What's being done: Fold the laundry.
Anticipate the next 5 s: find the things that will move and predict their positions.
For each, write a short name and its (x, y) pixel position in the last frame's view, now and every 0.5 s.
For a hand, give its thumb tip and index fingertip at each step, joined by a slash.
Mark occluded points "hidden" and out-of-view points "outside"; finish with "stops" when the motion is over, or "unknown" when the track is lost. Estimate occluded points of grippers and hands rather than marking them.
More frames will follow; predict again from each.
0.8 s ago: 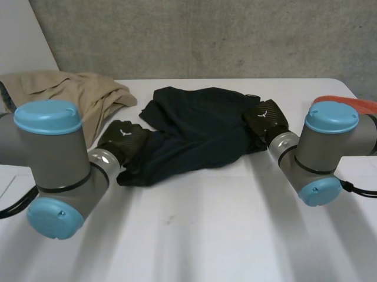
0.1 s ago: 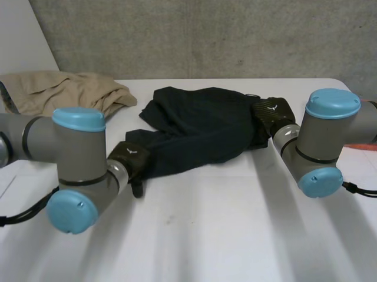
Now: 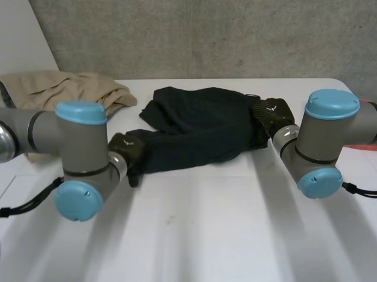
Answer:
black shorts: (196, 129) (199, 127) (200, 146) (200, 108) (200, 48) (196, 130) (195, 131) (192, 129) (189, 121) (188, 92) (194, 29)
left gloved robot hand: (146, 162)/(141, 150) (148, 149)/(145, 138) (142, 162)/(142, 152) (133, 194)/(134, 184) outside (130, 142)/(133, 132) (128, 137)/(132, 128) (127, 134)/(130, 126) (109, 92)/(116, 84) (94, 58)/(105, 51) outside
right gloved robot hand: (254, 124)/(252, 113) (254, 124)/(252, 114) (261, 150)/(258, 139) (271, 189)/(269, 177) outside (257, 152)/(255, 143) (258, 158)/(256, 148) (251, 137)/(249, 126) (268, 96)/(264, 85) (282, 63)/(275, 52) outside

